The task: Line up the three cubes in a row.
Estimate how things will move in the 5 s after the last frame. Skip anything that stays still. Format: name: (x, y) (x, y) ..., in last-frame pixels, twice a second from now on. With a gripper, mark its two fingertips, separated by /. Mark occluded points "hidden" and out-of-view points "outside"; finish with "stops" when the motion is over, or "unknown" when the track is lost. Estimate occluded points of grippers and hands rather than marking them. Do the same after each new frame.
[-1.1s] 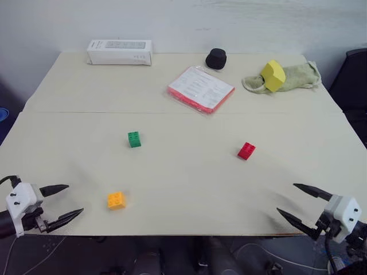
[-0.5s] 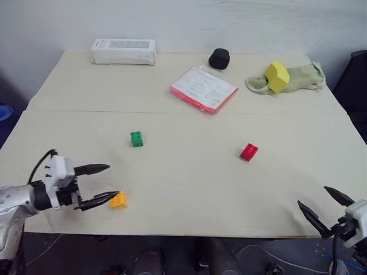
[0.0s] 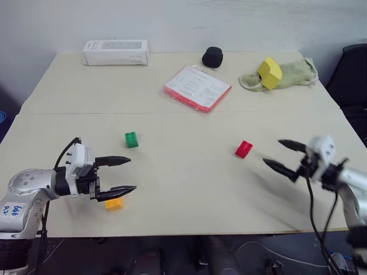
red cube: (244, 149) (240, 159) (232, 170) (222, 175) (223, 175) stops
green cube: (131, 140) (134, 139) (134, 139) (134, 139) (135, 139) (135, 139) (135, 137) (154, 148) (177, 160) (192, 170) (192, 174)
orange-yellow cube: (114, 202) (116, 201) (116, 201) (115, 201) (117, 199) (116, 201) (117, 199) (122, 200) (127, 202) (131, 203) (131, 203)
left gripper: (131, 160)/(136, 187) (133, 162)/(139, 189) (131, 164)/(138, 190) (123, 158)/(134, 183) (45, 173)/(64, 185) (101, 126)/(114, 143) (137, 129)/(147, 149) (159, 141)/(164, 156) (184, 155)/(186, 168) (199, 164)/(199, 178) (190, 167)/(189, 186)
right gripper: (278, 140)/(262, 159) (250, 147)/(242, 163) (226, 164)/(226, 178) (211, 164)/(214, 183) (246, 139)/(239, 167) (251, 135)/(238, 163) (248, 144)/(233, 172) (262, 149)/(245, 178) (275, 156)/(257, 186) (283, 163)/(264, 193) (277, 166)/(259, 195)

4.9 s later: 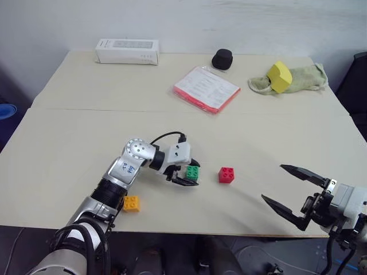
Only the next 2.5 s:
orange-yellow cube: (131, 203) (130, 204) (129, 204) (130, 204) (133, 199) (154, 180)
left gripper: (200, 166)/(199, 184) (148, 170)/(150, 191) (96, 175)/(101, 197) (108, 184)/(108, 212) (132, 189)/(131, 207) (155, 172)/(155, 186)
right gripper: (280, 166)/(261, 195) (264, 166)/(250, 197) (248, 167)/(239, 200) (239, 171)/(233, 206) (237, 169)/(231, 205) (242, 173)/(235, 213)

